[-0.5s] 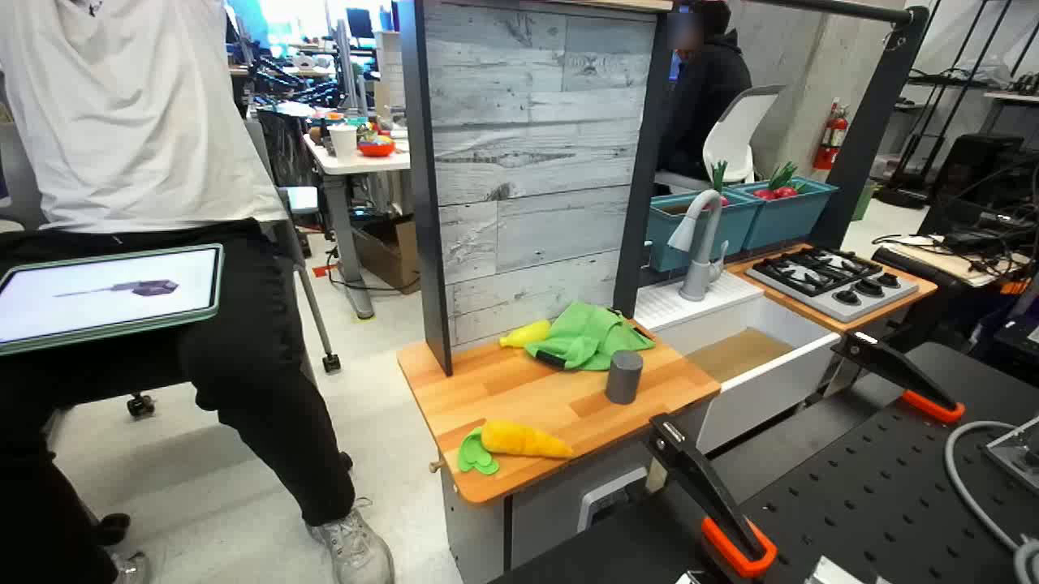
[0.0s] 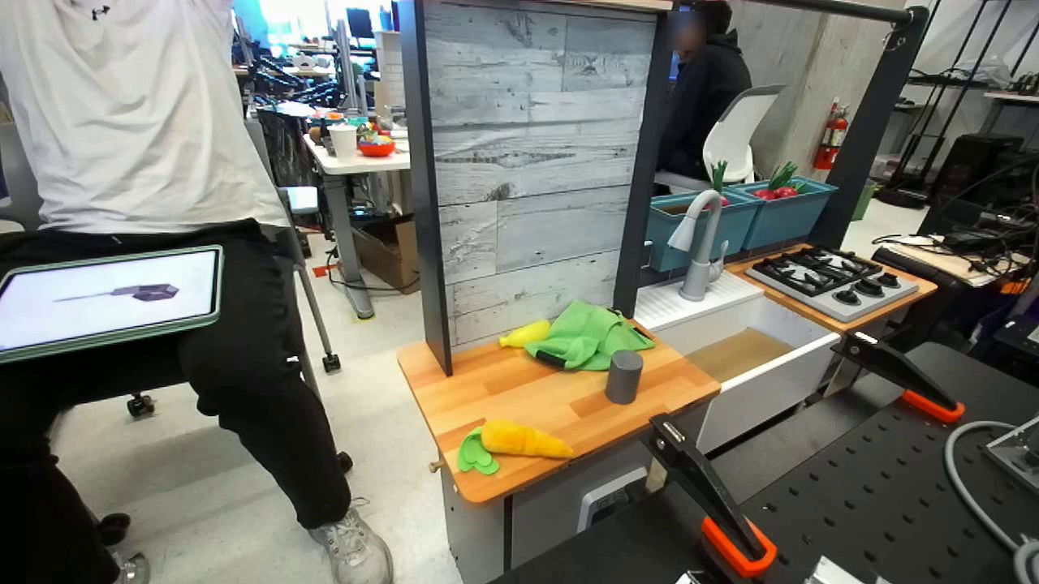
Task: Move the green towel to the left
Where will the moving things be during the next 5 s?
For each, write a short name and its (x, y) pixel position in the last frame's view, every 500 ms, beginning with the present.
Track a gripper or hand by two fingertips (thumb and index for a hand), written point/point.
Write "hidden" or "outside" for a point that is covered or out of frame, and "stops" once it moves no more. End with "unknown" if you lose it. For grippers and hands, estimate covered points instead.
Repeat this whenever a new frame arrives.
gripper: outside outside outside (905, 59)/(834, 32) (801, 143)/(733, 131) (798, 142)/(730, 130) (768, 192)/(704, 188) (719, 255)/(661, 258) (689, 292)/(638, 300) (653, 305)/(606, 317) (632, 327)/(587, 340)

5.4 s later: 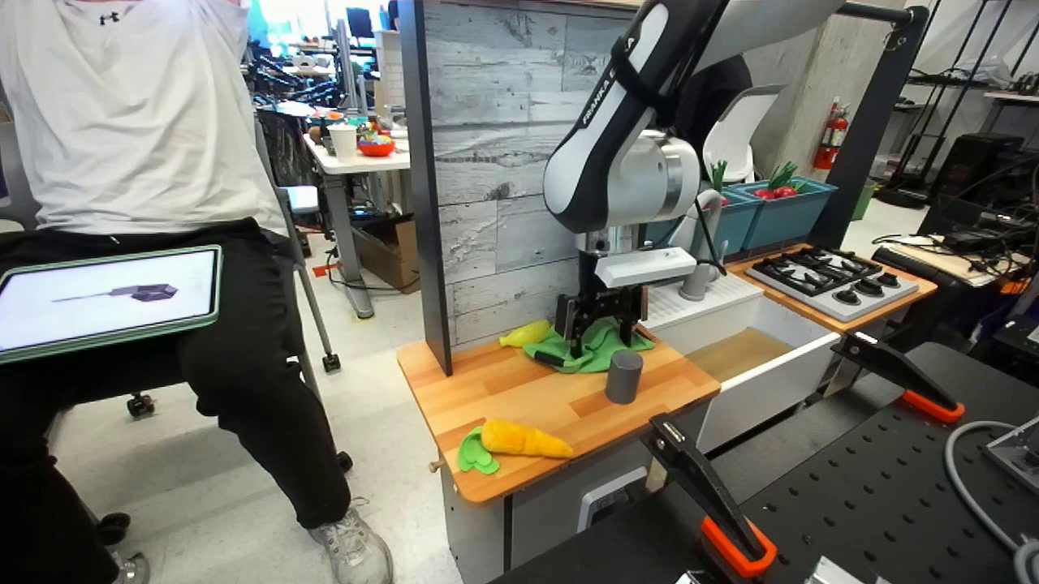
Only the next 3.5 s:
green towel: (588, 342) (576, 348) (547, 362) (519, 378) (510, 383) stops
yellow toy banana: (526, 334) (520, 335) (502, 341) (478, 351) stops
human hand: outside outside outside outside outside (200, 271)/(224, 298) (221, 277)/(251, 306) (242, 282)/(278, 313)
gripper: (624, 345)/(579, 358) (615, 352)/(572, 367) (587, 370)/(545, 391) (554, 382)/(514, 410) (549, 382)/(509, 412) (546, 379)/(506, 408) (533, 348)/(491, 376) (526, 295)/(481, 320)

